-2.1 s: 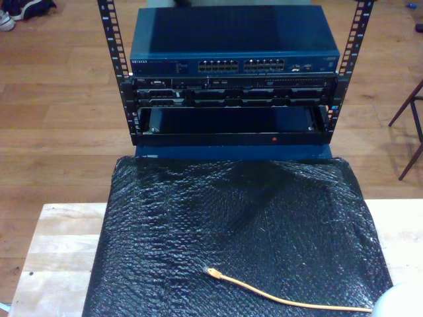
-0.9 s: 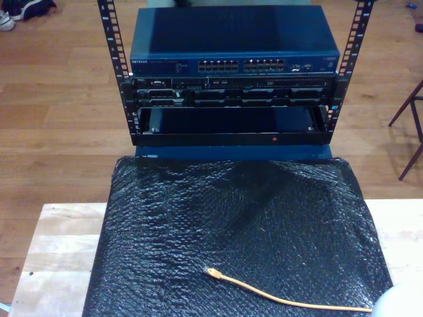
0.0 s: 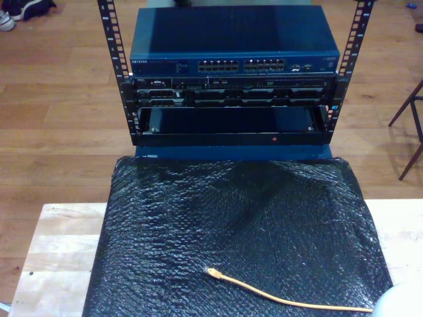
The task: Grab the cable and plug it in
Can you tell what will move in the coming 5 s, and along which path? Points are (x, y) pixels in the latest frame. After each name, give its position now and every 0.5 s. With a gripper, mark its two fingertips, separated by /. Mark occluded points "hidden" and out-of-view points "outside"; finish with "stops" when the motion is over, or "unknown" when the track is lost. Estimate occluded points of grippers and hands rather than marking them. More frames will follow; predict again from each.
robot's right gripper: outside outside outside outside outside outside outside outside outside outside (414, 147)/(420, 101)

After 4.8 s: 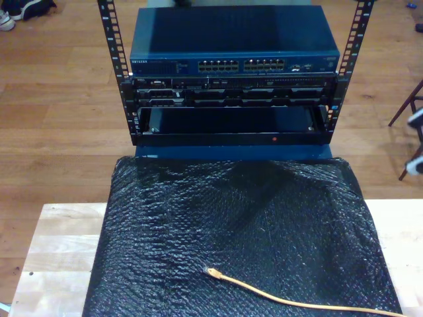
robot's right gripper: (422, 168)/outside (400, 151)/(404, 105) (339, 212)/(338, 169) (303, 258)/(306, 216) (272, 276)/(281, 237) (246, 283)/(259, 244) (231, 294)/(248, 258) (214, 296)/(228, 263) (218, 287)/(227, 266) (216, 281)/(223, 262) (226, 275)/(232, 259)

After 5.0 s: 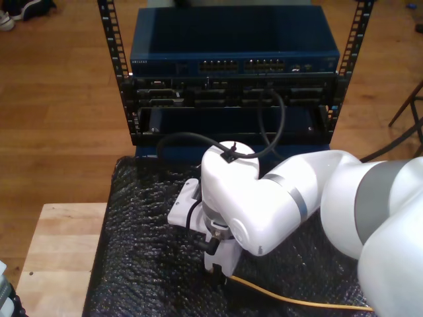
yellow ethernet cable: (299, 301) (299, 301) (299, 300) (299, 301) (300, 299) (304, 288) (313, 273) (321, 265) (325, 261) (327, 257) (329, 257)
robot's left gripper: outside outside outside outside outside outside outside (74, 287)/outside (156, 241)/(135, 286) (174, 209)/(157, 249) (201, 192)/(186, 231)
robot's right gripper: (226, 275)/(232, 259) (223, 278)/(229, 262) (224, 278)/(229, 264) (222, 280)/(226, 268) (222, 279)/(226, 269) (228, 272)/(229, 266) (239, 246)/(239, 240) (245, 246)/(245, 240) (248, 237)/(248, 230) (243, 225)/(243, 218) (250, 223)/(250, 218)

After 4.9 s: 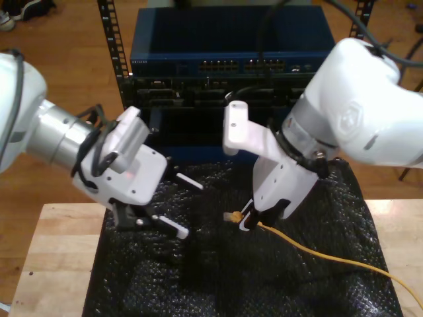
yellow ethernet cable: (329, 257) (330, 256) (327, 250) (325, 247) (325, 247) (325, 247) (325, 247) (325, 247) (324, 249) (320, 246) (311, 239)
robot's left gripper: (194, 194)/(179, 233) (209, 186)/(198, 225) (212, 184)/(202, 221) (216, 182)/(210, 212) (217, 188)/(213, 207) (218, 192)/(215, 207) (219, 193)/(217, 206) (221, 193)/(219, 204) (221, 196)/(220, 201) (220, 194)/(220, 199) (194, 180)/(193, 184)
robot's right gripper: (248, 225)/(248, 219) (250, 216)/(250, 210) (241, 204)/(241, 199) (239, 201)/(239, 196) (239, 202)/(239, 196) (239, 202)/(239, 196) (239, 202)/(239, 197) (239, 202)/(239, 196) (239, 202)/(239, 196) (246, 212)/(243, 176) (260, 211)/(251, 168)

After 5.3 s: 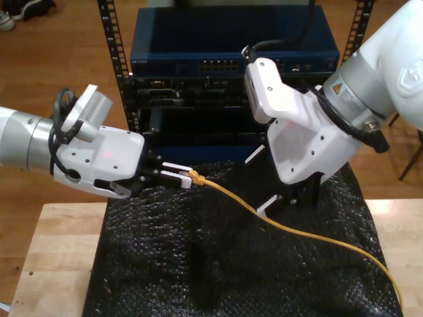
yellow ethernet cable: (305, 235) (306, 238) (307, 240) (308, 237) (308, 233) (308, 230) (307, 231) (306, 228) (306, 226) (306, 224) (305, 222)
robot's left gripper: (184, 179)/(184, 183) (185, 185)/(185, 190) (189, 188)/(188, 192) (193, 182)/(192, 185) (192, 179)/(190, 182) (189, 170)/(186, 173) (188, 171)/(184, 173) (185, 166)/(181, 168) (183, 163)/(179, 166) (179, 159)/(174, 161) (177, 159)/(172, 162)
robot's right gripper: (266, 210)/(255, 165) (276, 206)/(265, 160) (285, 178)/(273, 124) (268, 182)/(250, 125) (246, 195)/(221, 134) (224, 187)/(200, 124) (209, 181)/(193, 136) (208, 172)/(194, 131) (208, 158)/(197, 124) (202, 164)/(192, 132) (201, 163)/(191, 134)

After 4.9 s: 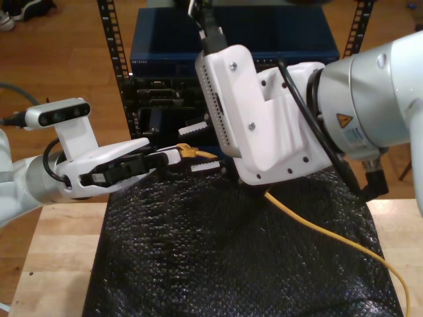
yellow ethernet cable: (305, 223) (305, 222) (305, 220) (305, 219) (305, 216) (307, 212) (307, 211) (307, 211) (307, 209) (305, 207) (333, 189)
robot's left gripper: (178, 159)/(173, 162) (176, 159)/(172, 162) (176, 160)/(171, 162) (175, 160)/(170, 162) (175, 161)/(170, 163) (175, 161)/(170, 163) (174, 161)/(169, 163) (173, 161)/(168, 162) (176, 160)/(155, 165) (176, 151)/(134, 162) (151, 123)/(120, 136)
robot's right gripper: (201, 162)/(192, 133) (199, 163)/(190, 136) (196, 159)/(190, 140) (194, 160)/(188, 141) (193, 159)/(187, 141) (192, 154)/(188, 141) (188, 156)/(185, 145) (187, 156)/(184, 147) (186, 156)/(184, 147) (183, 152)/(181, 143) (235, 115)/(234, 108)

